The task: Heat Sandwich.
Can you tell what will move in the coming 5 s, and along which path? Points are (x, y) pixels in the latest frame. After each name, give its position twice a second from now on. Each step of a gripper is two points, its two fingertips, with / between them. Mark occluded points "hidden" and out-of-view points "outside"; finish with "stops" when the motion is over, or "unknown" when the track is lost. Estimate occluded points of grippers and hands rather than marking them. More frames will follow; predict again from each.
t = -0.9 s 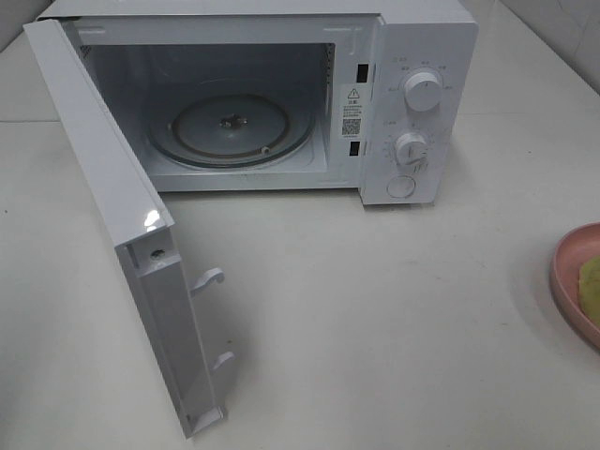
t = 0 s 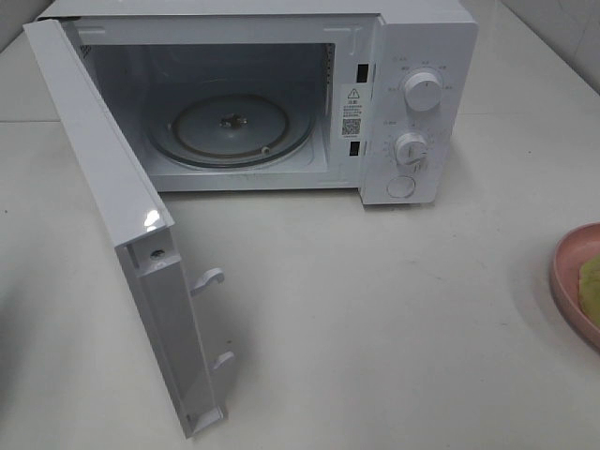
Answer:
white microwave door: (122, 212) (122, 212) (145, 198) (193, 167) (204, 147) (216, 127) (216, 123) (216, 117) stops
black robot gripper: outside outside (51, 168)/(64, 220) (127, 152)/(136, 203) (186, 133)/(199, 182) (245, 114)/(262, 160) (286, 109)/(305, 152) (320, 100)/(341, 142) (335, 98)/(356, 140) (321, 98)/(343, 138) (293, 118)/(313, 161)

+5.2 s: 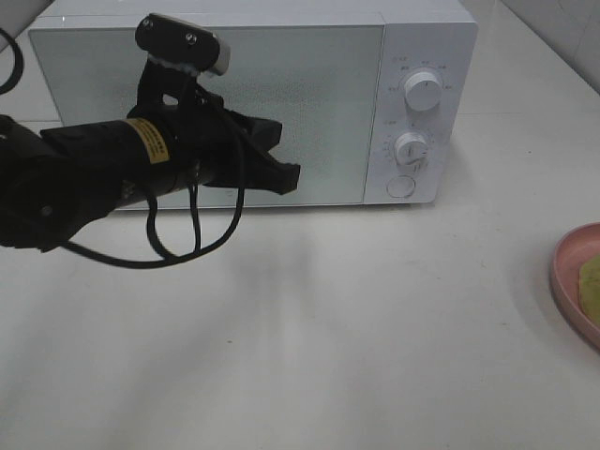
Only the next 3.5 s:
black robot gripper: (280, 131)/(299, 177) (192, 186)/(208, 232) (103, 241)/(118, 287) outside outside outside outside outside

